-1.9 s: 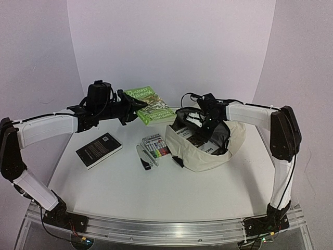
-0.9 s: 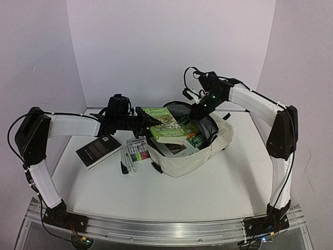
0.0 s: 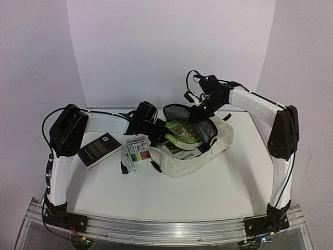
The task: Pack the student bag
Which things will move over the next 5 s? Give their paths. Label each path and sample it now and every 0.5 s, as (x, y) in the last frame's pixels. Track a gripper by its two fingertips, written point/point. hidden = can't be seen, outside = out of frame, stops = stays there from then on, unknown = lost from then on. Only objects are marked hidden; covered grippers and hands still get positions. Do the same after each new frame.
green paperback book: (183, 133) (181, 136) (185, 137) (199, 135) (201, 136) (201, 136) (203, 137) stops
cream backpack: (190, 142) (190, 142) (196, 140) (207, 137) stops
white book with cover photo: (180, 146) (179, 146) (184, 144) (197, 141) hidden hidden hidden hidden hidden hidden hidden
robot's left gripper: (171, 138)/(173, 134) (167, 144)/(173, 135) (152, 140)/(168, 126) (117, 143)/(132, 130) (162, 135)/(174, 129) (172, 123)/(181, 117) (176, 132)/(185, 127) (179, 135)/(189, 130) (112, 127)/(127, 116) (88, 138)/(103, 130) (90, 147)/(103, 140)
robot's right gripper: (190, 122)/(190, 122) (191, 121)/(191, 121) (199, 118)/(199, 118) (217, 114)/(217, 114) (206, 114)/(217, 113) (202, 116)/(214, 114) (204, 118)/(216, 116) (204, 118)/(216, 116) (187, 118)/(200, 111) (154, 144)/(164, 134) (128, 161)/(137, 153)

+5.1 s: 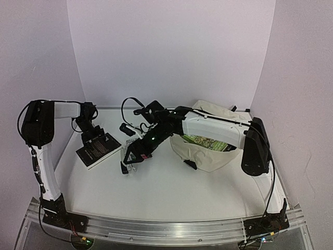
black paperback book: (99, 151) (99, 151) (101, 151) (113, 156) (124, 157) (130, 155) (134, 146) (136, 117) (140, 104) (144, 96) (151, 91)
pack of coloured markers: (139, 149) (139, 149) (140, 148) (146, 142) (155, 136) (157, 134) stops
grey and black stapler: (127, 160) (127, 160) (127, 160) hidden (150, 148) (153, 146) (154, 144) stops
robot's left gripper: (94, 149)/(106, 143) (93, 145)/(106, 136) (92, 140)/(105, 132) (103, 154)/(115, 148) (107, 162)/(120, 154) (114, 157)/(126, 150) (115, 158)/(130, 148) (118, 121)/(129, 106) (132, 105)/(134, 98) (133, 91)/(133, 90) (145, 83)/(145, 82)
robot's right gripper: (125, 163)/(135, 155) (114, 173)/(125, 165) (107, 182)/(120, 172) (121, 171)/(134, 163) (135, 161)/(146, 160) (136, 163)/(141, 165) (141, 158)/(141, 158) (147, 119)/(147, 119) (150, 118)/(150, 118) (172, 100)/(185, 97) (174, 90)/(180, 89)

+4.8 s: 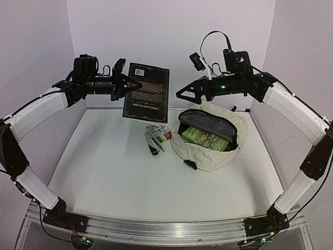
green paperback book: (206, 137) (206, 137) (206, 137) (206, 137) (206, 137) (206, 137) (206, 137) (206, 137) (204, 138) (199, 138) (190, 139)
black paperback book: (147, 93) (157, 90) (170, 88) (183, 86) (188, 102) (184, 106) (174, 108) (164, 110) (158, 112) (160, 118) (166, 129)
cream backpack: (209, 137) (209, 137) (209, 137) (209, 137) (209, 137) (209, 137) (209, 137) (209, 137) (207, 137) (203, 137) (196, 139)
robot's left gripper: (141, 86)/(141, 85) (151, 81)/(151, 80) (150, 72)/(150, 71) (136, 88)/(141, 71) (141, 108)/(146, 88) (165, 114)/(168, 96) (176, 108)/(176, 107) (153, 110)/(154, 109) (149, 111)/(150, 110) (146, 118)/(147, 117) (163, 130)/(163, 129)
robot's right gripper: (177, 95)/(186, 89) (169, 92)/(175, 96) (172, 84)/(172, 84) (190, 82)/(191, 82) (205, 104)/(206, 103) (202, 99)/(202, 98) (199, 108)/(202, 100) (209, 101)/(217, 79) (209, 140)/(213, 128) (211, 127)/(211, 127) (195, 116)/(195, 116)

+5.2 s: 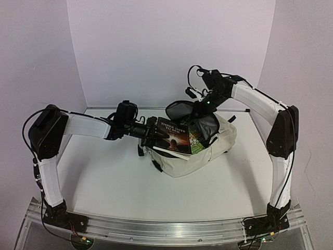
green paperback book: (183, 141) (184, 141) (186, 142) (189, 141) (189, 144) (189, 145) (189, 145) hidden hidden hidden hidden
black paperback book: (172, 137) (181, 137) (189, 136) (194, 137) (195, 141) (196, 143) (196, 143) hidden hidden hidden hidden
cream backpack: (191, 141) (192, 141) (193, 141) (198, 143) (200, 144) (201, 145) (201, 145) (201, 146) (200, 145) (197, 144) (195, 142)
white book with cover photo: hidden hidden (180, 143) (183, 144) (184, 146) (185, 147) (185, 147) hidden hidden hidden hidden
robot's left gripper: (168, 137)/(168, 136) (182, 129)/(183, 127) (183, 139)/(191, 128) (159, 127)/(173, 114) (146, 143)/(162, 132) (156, 144)/(165, 137) (166, 140)/(166, 140) (161, 141)/(161, 141) (157, 141)/(157, 141) (153, 134)/(153, 134) (150, 128)/(151, 127)
robot's right gripper: (192, 118)/(192, 118) (192, 123)/(192, 123) (195, 123)/(195, 123) (208, 121)/(209, 121) (216, 119)/(226, 120) (214, 135)/(215, 136) (188, 144)/(190, 143) (185, 129)/(191, 126) (171, 150)/(174, 148) (169, 143)/(176, 138) (180, 137)/(183, 134)

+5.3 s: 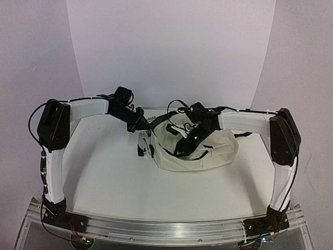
cream backpack: (194, 142) (194, 141) (194, 141) (194, 141) (190, 141) (188, 142) stops
robot's left gripper: (151, 128)/(152, 127) (140, 115)/(151, 106) (185, 132)/(197, 132) (193, 151)/(201, 153) (192, 153)/(199, 156) (190, 154)/(198, 158) (186, 153)/(194, 157) (183, 150)/(191, 154) (175, 146)/(184, 150) (179, 146)/(188, 150) (177, 148)/(185, 153)
robot's right gripper: (176, 155)/(180, 151) (211, 115)/(219, 114) (233, 130)/(243, 132) (229, 143)/(236, 145) (223, 150)/(225, 152) (221, 151)/(224, 152) stops

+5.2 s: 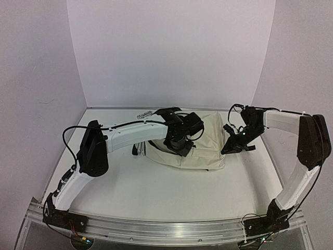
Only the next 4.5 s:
cream backpack: (186, 141) (194, 139) (201, 138) (204, 136) (204, 136) (204, 136) (203, 135) (202, 134) (202, 137) (203, 142)
robot's left gripper: (176, 149)/(181, 152) (174, 149)/(174, 149) (162, 141)/(162, 141) (183, 144)/(183, 144) (179, 137)/(180, 137) (179, 138)/(179, 138) (173, 138)/(174, 138) (170, 134)/(170, 134) (169, 134)/(169, 134) (164, 129)/(164, 129)
robot's right gripper: (223, 153)/(223, 153) (225, 153)/(225, 153) (243, 145)/(243, 145) (241, 125)/(249, 125) (213, 135)/(219, 127) (187, 150)/(191, 141) (193, 148)/(193, 148) (196, 155)/(200, 145) (184, 150)/(184, 150) (205, 164)/(205, 163)

